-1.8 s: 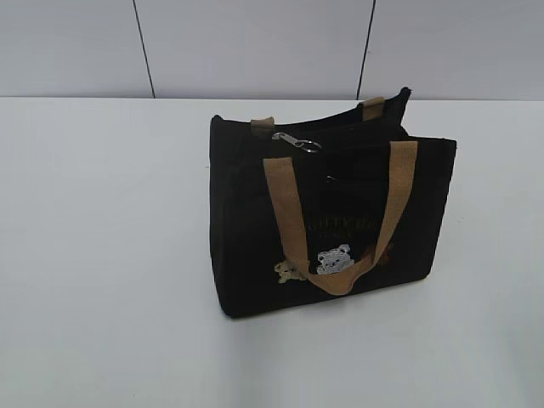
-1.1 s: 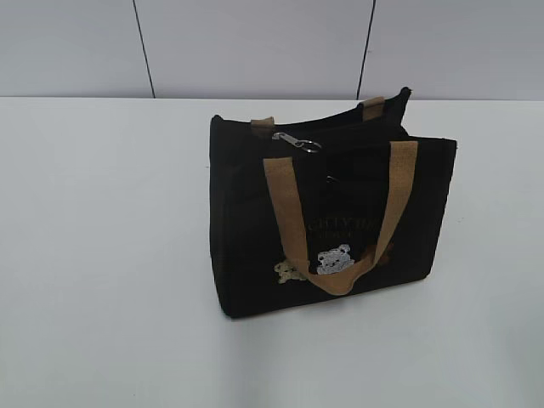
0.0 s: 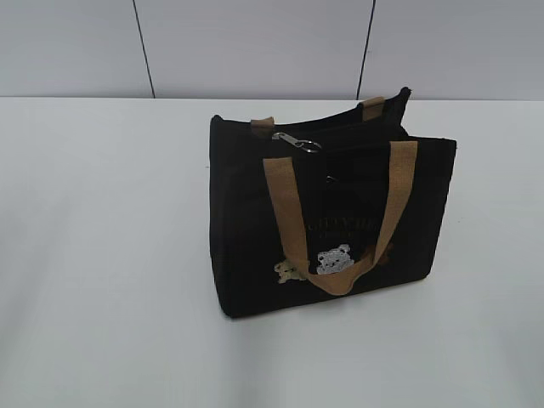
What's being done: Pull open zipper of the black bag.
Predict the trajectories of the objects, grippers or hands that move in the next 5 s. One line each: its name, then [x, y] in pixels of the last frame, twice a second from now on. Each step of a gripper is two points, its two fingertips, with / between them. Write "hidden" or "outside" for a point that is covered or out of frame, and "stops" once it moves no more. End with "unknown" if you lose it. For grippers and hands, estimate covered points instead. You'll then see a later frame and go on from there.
robot's left gripper: outside outside [109, 131]/[146, 142] [179, 144]/[191, 169] [216, 129]/[226, 156] [231, 138]/[233, 145] [233, 143]/[234, 144] stops
robot's right gripper: outside outside outside outside outside outside outside [451, 121]/[481, 80] [304, 137]/[324, 93] [290, 154]/[306, 111] [292, 152]/[305, 118]

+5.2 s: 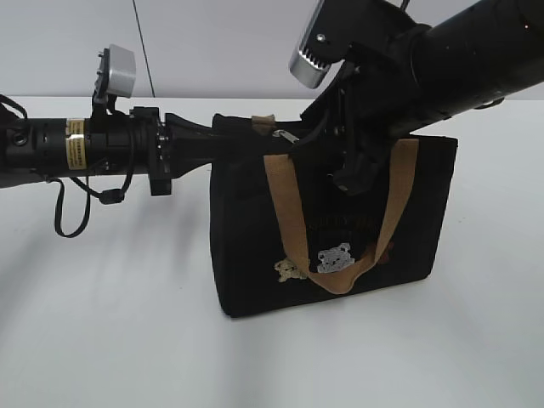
silver zipper pull: [296, 140] [295, 140] [316, 133] [355, 120] [378, 117] [388, 120] [397, 122] stops
robot's left gripper: [233, 142]/[234, 144] [233, 142]/[234, 144] [233, 142]/[234, 144] [233, 142]/[234, 144] [233, 143]/[234, 145] [232, 141]/[234, 146] [193, 91]/[205, 104] outside/[23, 55] outside/[30, 141] outside outside
robot's right gripper: [296, 155]/[306, 125] [301, 143]/[302, 142] [305, 131]/[305, 131] [349, 128]/[349, 128] [434, 104]/[434, 104] [422, 94]/[430, 88] [417, 77]/[451, 54] [432, 64]/[468, 44] [512, 61]/outside outside outside

